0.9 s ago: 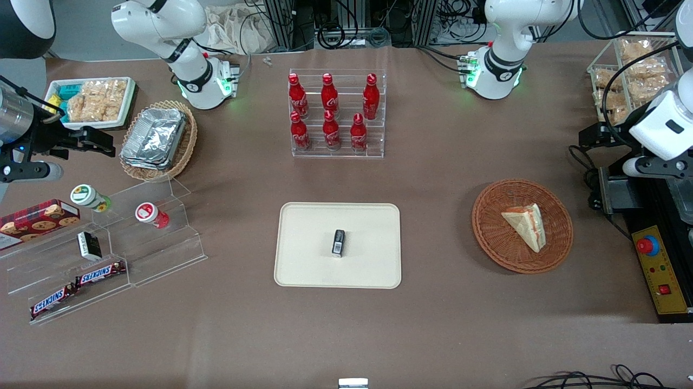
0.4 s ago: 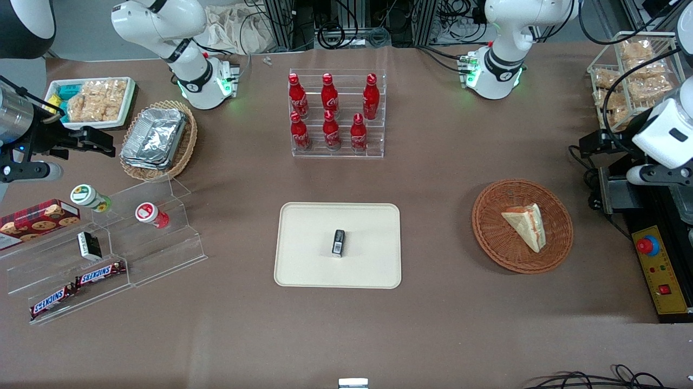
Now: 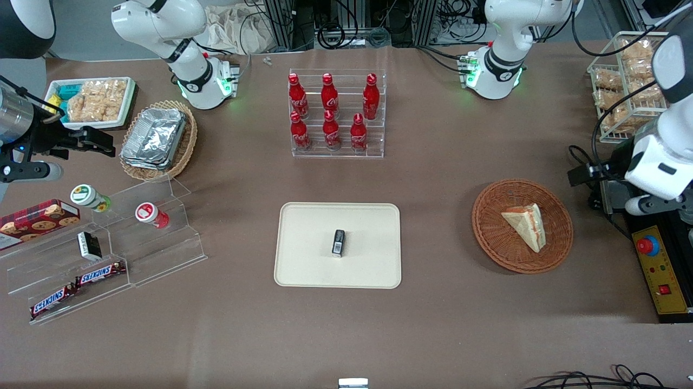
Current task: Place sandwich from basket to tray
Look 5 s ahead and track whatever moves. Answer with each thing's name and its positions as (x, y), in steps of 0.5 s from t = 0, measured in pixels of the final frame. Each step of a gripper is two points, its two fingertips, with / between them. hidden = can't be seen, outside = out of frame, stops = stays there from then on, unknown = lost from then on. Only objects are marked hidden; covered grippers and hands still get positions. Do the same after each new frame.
triangular sandwich: (526, 226) (526, 226) (526, 226) (526, 226) (526, 226) (526, 226) (529, 231) (544, 226) (544, 210) (496, 207) (428, 227)
gripper: (573, 190)/(614, 181) (549, 215)/(581, 201) (530, 224)/(556, 210) (523, 229)/(547, 213) (519, 229)/(542, 213) (517, 230)/(537, 216) (524, 229)/(532, 224) (540, 227)/(545, 223) (566, 204)/(573, 200) (488, 195)/(496, 193) (417, 224)/(425, 224)

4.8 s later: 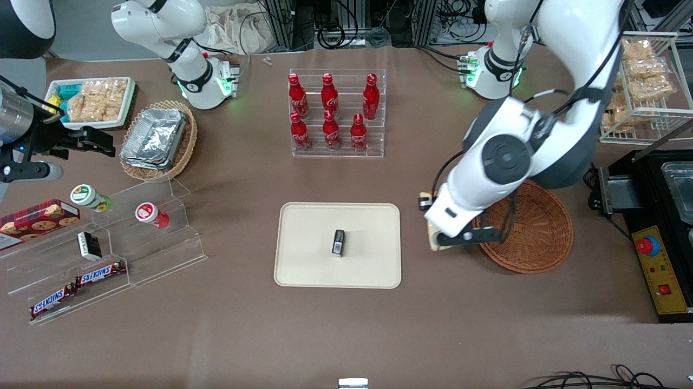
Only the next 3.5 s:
triangular sandwich: (435, 223) (415, 234) (394, 246) (381, 253) (380, 254) hidden (380, 254) (380, 254)
gripper: (435, 215)/(443, 214) (395, 230)/(401, 230) (382, 240)/(388, 240) (376, 249)/(387, 250) (373, 251)/(403, 252) (390, 254)/(424, 251) (447, 237)/(486, 231) (529, 204)/(571, 205)

